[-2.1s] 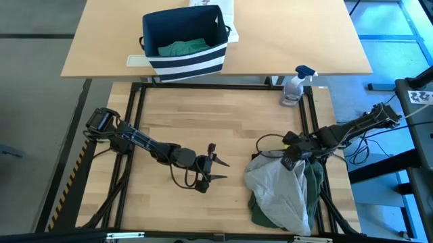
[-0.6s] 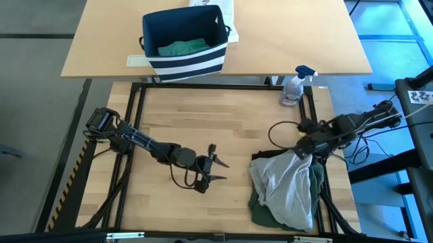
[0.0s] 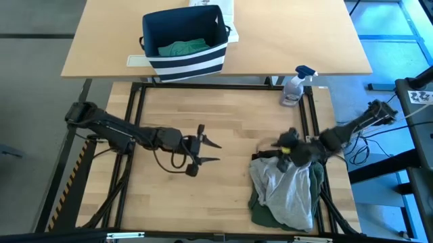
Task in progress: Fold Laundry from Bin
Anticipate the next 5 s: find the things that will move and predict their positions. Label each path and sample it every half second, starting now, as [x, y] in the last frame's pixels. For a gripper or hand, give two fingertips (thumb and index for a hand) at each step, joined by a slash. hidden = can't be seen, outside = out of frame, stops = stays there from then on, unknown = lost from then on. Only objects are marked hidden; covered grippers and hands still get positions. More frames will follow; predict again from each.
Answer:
robot's left gripper: [221, 150]/[220, 160] [227, 177]/[223, 186] [233, 182]/[231, 191] [232, 188]/[229, 197] [232, 184]/[230, 194] [228, 184]/[227, 194] [227, 186]/[226, 196] [226, 187]/[225, 197] [225, 187]/[225, 196] [226, 184]/[225, 194] [225, 183]/[224, 193]
robot's right gripper: [268, 152]/[270, 146] [274, 196]/[274, 196] [271, 191]/[271, 191] [276, 198]/[276, 197] [275, 217]/[275, 217] [274, 198]/[274, 198] [278, 229]/[270, 214] [282, 216]/[276, 207] [281, 214]/[274, 206] [279, 216]/[270, 207] [279, 213]/[274, 209]

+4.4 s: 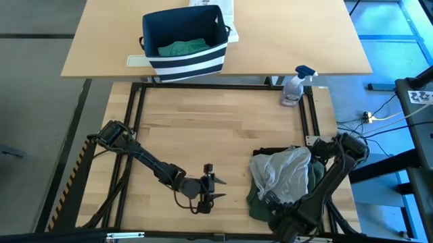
robot's left gripper: [226, 185]/[225, 195] [225, 183]/[224, 193] [224, 185]/[224, 195] [223, 187]/[223, 197] [223, 188]/[223, 197] [223, 189]/[222, 199] [224, 193]/[222, 203] stops
robot's right gripper: [279, 216]/[270, 207] [280, 213]/[274, 208] [267, 212]/[267, 212] [262, 204]/[262, 204] [262, 218]/[261, 215] [266, 214]/[264, 200] [276, 198]/[276, 197] [290, 201]/[291, 201] [280, 205]/[280, 204] [272, 223]/[272, 223] [270, 185]/[270, 185]

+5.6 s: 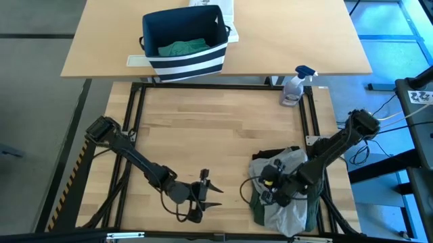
navy and white striped bin: [185, 43] [185, 43] [185, 43] [185, 43] [185, 43] [186, 43] [188, 46] [193, 53] [197, 64] [198, 73] [196, 76]
turquoise shirt: [185, 54] [185, 54] [185, 54] [185, 54] [185, 54] [186, 54] [190, 57] [193, 63] [195, 67] [196, 69] [195, 72]
hand on the right: outside outside outside outside outside outside [244, 242]/[250, 236] outside [241, 225]/[249, 214] [238, 222]/[247, 209] [230, 224]/[235, 208]
robot's left gripper: [223, 194]/[221, 204] [211, 160]/[211, 172] [202, 104]/[204, 115] [189, 70]/[193, 79] [175, 53]/[180, 59] [179, 52]/[183, 59] [185, 67]/[185, 68] [195, 86]/[195, 86] [198, 104]/[198, 104] [197, 110]/[197, 110] [198, 113]/[198, 113]
robot's right gripper: [258, 181]/[258, 180] [250, 158]/[250, 158] [225, 111]/[225, 111] [232, 82]/[232, 82] [236, 67]/[236, 67] [222, 64]/[222, 64] [221, 63]/[221, 63] [221, 54]/[223, 48] [217, 66]/[218, 60] [214, 74]/[215, 69] [214, 78]/[216, 71]

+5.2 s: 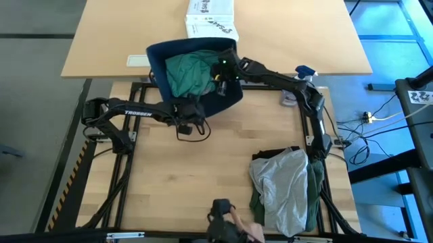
navy and white striped bin: [195, 77] [200, 83] [203, 82] [203, 81] [200, 72] [191, 52] [182, 32] [183, 36] [184, 40] [184, 43] [183, 44]
turquoise shirt: [195, 73] [200, 77] [203, 76] [204, 75] [208, 73] [218, 73] [227, 72] [226, 77] [225, 81] [230, 107] [228, 122]
hand on the left: outside outside outside outside outside outside [137, 221]/[135, 209] [133, 215]/[129, 201] [128, 208]/[122, 193] [127, 226]/[119, 216] [127, 241]/[118, 235]
hand on the right: [227, 224]/[231, 208] [220, 229]/[224, 212] [224, 228]/[229, 214] [230, 227]/[236, 216] [233, 227]/[241, 217] outside outside outside outside outside outside
robot's left gripper: [197, 115]/[197, 115] [196, 117]/[196, 117] [197, 117]/[197, 117] [197, 116]/[197, 116] [196, 109]/[196, 109] [192, 85]/[192, 85] [182, 62]/[182, 62] [181, 58]/[182, 60] [177, 44]/[180, 55] [174, 28]/[180, 42] [188, 71]/[188, 86]
robot's right gripper: [213, 82]/[215, 73] [205, 79]/[206, 68] [216, 86]/[217, 77] [220, 77]/[220, 76] [223, 45]/[223, 45] [240, 43]/[240, 43] [243, 52]/[243, 52] [240, 58]/[240, 58] [239, 62]/[239, 62] [238, 67]/[238, 67] [224, 83]/[224, 83]

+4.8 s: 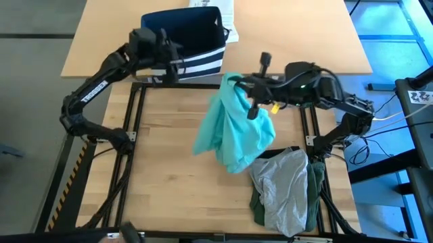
turquoise shirt: [234, 126] [218, 115] [212, 116] [214, 125] [217, 132] [218, 136] [218, 136] [218, 136] [218, 136] [217, 132] [212, 115]
robot's left gripper: [182, 46]/[186, 61] [188, 98]/[187, 110] [181, 127]/[181, 134] [183, 127]/[184, 133] [186, 124]/[186, 130] [191, 128]/[192, 134] [193, 124]/[193, 130] [191, 119]/[192, 125] [192, 121]/[193, 127] [191, 119]/[192, 125] [186, 109]/[188, 114]
robot's right gripper: [231, 79]/[231, 79] [221, 78]/[221, 78] [220, 118]/[220, 118] [212, 156]/[212, 153] [223, 129]/[224, 118] [215, 112]/[218, 104] [213, 111]/[214, 108] [209, 125]/[209, 124] [215, 99]/[219, 93] [211, 100]/[212, 98] [207, 83]/[207, 83]

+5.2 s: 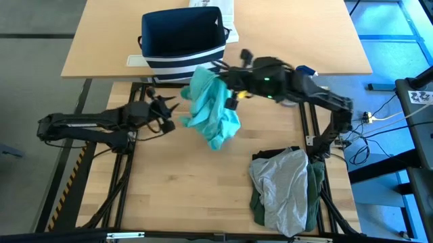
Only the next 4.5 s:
turquoise shirt: [210, 109] [226, 139] [229, 147] [228, 147] [223, 142] [206, 115] [187, 111] [191, 106] [196, 102] [200, 94]
robot's left gripper: [178, 99]/[180, 105] [180, 111]/[181, 118] [197, 133]/[195, 142] [198, 123]/[200, 131] [202, 118]/[203, 119] [179, 83]/[179, 83] [177, 83]/[178, 83] [179, 73]/[179, 73] [186, 64]/[186, 64] [186, 56]/[186, 56]
robot's right gripper: [215, 75]/[215, 75] [220, 113]/[220, 113] [221, 115]/[221, 115] [221, 113]/[221, 113] [224, 118]/[224, 118] [237, 102]/[238, 97] [217, 104]/[221, 95] [195, 119]/[198, 113] [187, 130]/[189, 124] [185, 131]/[187, 123]

